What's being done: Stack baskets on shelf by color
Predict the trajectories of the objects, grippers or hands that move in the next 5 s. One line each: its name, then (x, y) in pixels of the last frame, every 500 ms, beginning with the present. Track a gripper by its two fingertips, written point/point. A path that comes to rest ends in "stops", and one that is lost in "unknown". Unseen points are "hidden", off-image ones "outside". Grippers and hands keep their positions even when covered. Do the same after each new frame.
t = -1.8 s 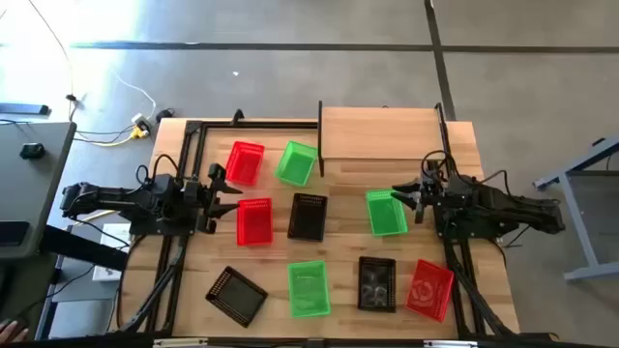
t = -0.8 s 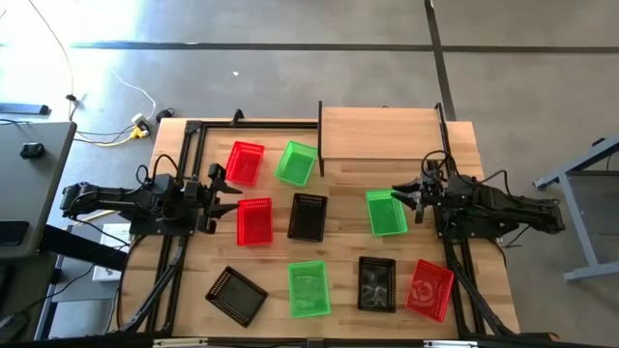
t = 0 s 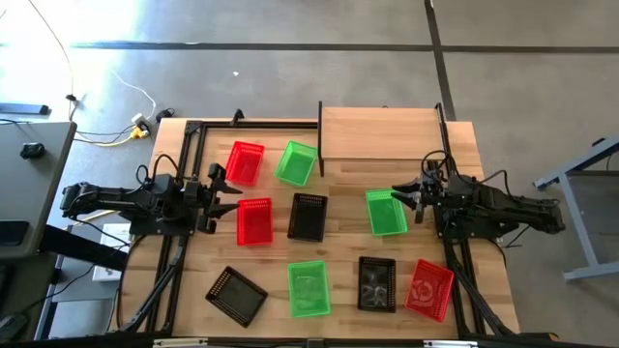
robot's left gripper: (243, 194)/(241, 206) (243, 194)/(241, 206) (244, 191)/(242, 202) (243, 175)/(242, 180) (239, 167)/(237, 171) (231, 151)/(231, 153) (232, 162)/(235, 162) (239, 192)/(246, 192) (232, 205)/(241, 206) (231, 211)/(240, 213) (233, 215)/(242, 217)
robot's right gripper: (391, 193)/(392, 188) (391, 193)/(392, 188) (391, 194)/(392, 188) (391, 193)/(392, 188) (391, 191)/(392, 187) (393, 184)/(392, 181) (404, 167)/(403, 164) (420, 153)/(419, 150) (394, 161)/(396, 157) (383, 168)/(385, 164) (382, 168)/(384, 165)

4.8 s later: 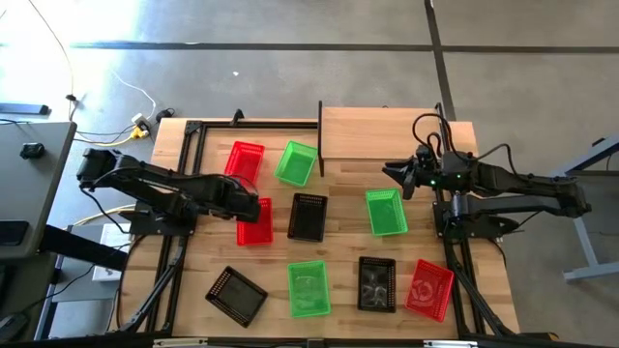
red plastic basket: (254, 221) (258, 221) (262, 221) (266, 220) (292, 191) (297, 164) (303, 126) (318, 111) (331, 110) (333, 119) (334, 122)
robot's left gripper: (233, 214)/(242, 215) (236, 220)/(245, 222) (242, 220)/(243, 220) (257, 213)/(257, 213) (285, 183)/(285, 183) (287, 158)/(287, 158) (291, 116)/(291, 116) (306, 105)/(306, 105) (319, 109)/(319, 109) (321, 121)/(321, 121) (321, 123)/(321, 123)

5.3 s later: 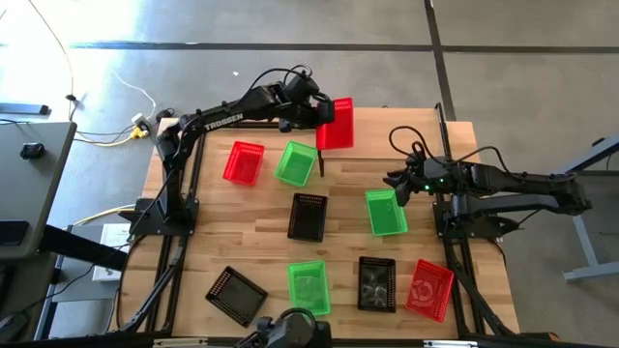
robot's left gripper: (322, 124)/(322, 124) (323, 128)/(323, 128) (323, 127)/(323, 127) (322, 127)/(324, 127) (323, 123)/(326, 123) (319, 116)/(322, 116) (313, 108)/(316, 109) (294, 130)/(296, 133) (282, 153)/(283, 157) (283, 158)/(284, 161) (285, 167)/(285, 170)
robot's right gripper: (383, 179)/(386, 175) (383, 178)/(386, 174) (383, 178)/(386, 174) (383, 179)/(386, 175) (383, 179)/(386, 175) (383, 179)/(386, 175) (381, 179)/(384, 175) (375, 178)/(376, 175) (365, 196)/(366, 193) (359, 224)/(361, 218) (380, 246)/(381, 239)

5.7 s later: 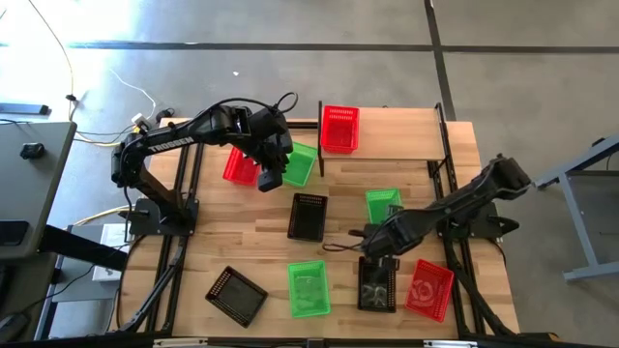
green plastic basket: (386, 212) (385, 212) (393, 215) (391, 210) (388, 185) (401, 156) (418, 136) (425, 126) (421, 130) stops
robot's right gripper: (383, 242)/(384, 235) (386, 241)/(387, 234) (388, 238)/(388, 237) (377, 236)/(377, 236) (384, 206)/(384, 206) (393, 172)/(393, 172) (419, 155)/(419, 155) (418, 146)/(418, 146) (417, 148)/(417, 148) (419, 152)/(419, 152) (419, 154)/(419, 149)

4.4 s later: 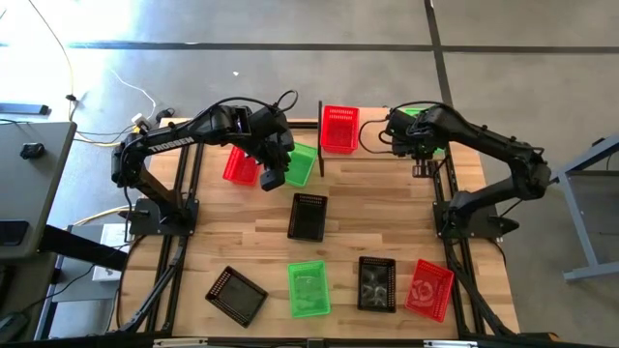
robot's left gripper: (288, 166)/(288, 170) (288, 166)/(288, 170) (288, 166)/(288, 170) (287, 167)/(288, 170) (287, 169)/(288, 172) (279, 188)/(280, 192) (271, 200)/(272, 203) (277, 205)/(284, 208) (286, 203)/(293, 206) (290, 211)/(296, 213) (292, 213)/(295, 214)
robot's right gripper: (419, 152)/(419, 152) (418, 154)/(419, 150) (422, 155)/(423, 149) (428, 155)/(430, 149) (420, 170)/(424, 165) (396, 184)/(400, 180) (385, 191)/(388, 186) stops

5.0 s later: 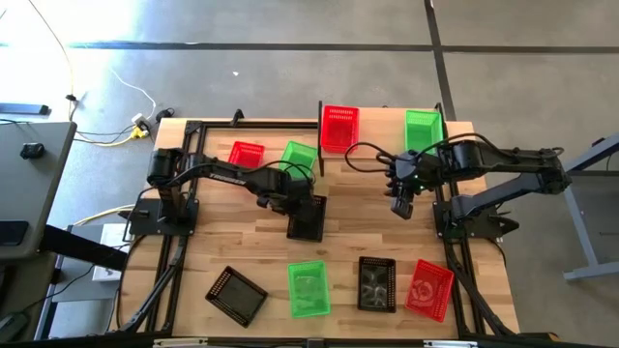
black plastic basket: (307, 217) (310, 225) (311, 217) (308, 204) (312, 197) (319, 195) (327, 193) (329, 196) (333, 200) (348, 175) (364, 149)
robot's left gripper: (291, 213)/(295, 214) (297, 219)/(297, 219) (303, 209)/(303, 209) (292, 194)/(292, 194) (295, 189)/(296, 189) (302, 189)/(302, 189) (312, 189)/(312, 189) (311, 191)/(315, 191) (308, 180)/(316, 183) (303, 155)/(310, 159) (294, 132)/(300, 138)
robot's right gripper: (385, 194)/(387, 188) (374, 209)/(373, 202) (361, 230)/(358, 222) (331, 237)/(329, 229) (320, 234)/(318, 227) (321, 226)/(320, 219) (329, 218)/(329, 213) (331, 217)/(331, 217) (339, 223)/(339, 223) (353, 220)/(353, 220) (362, 180)/(362, 180)

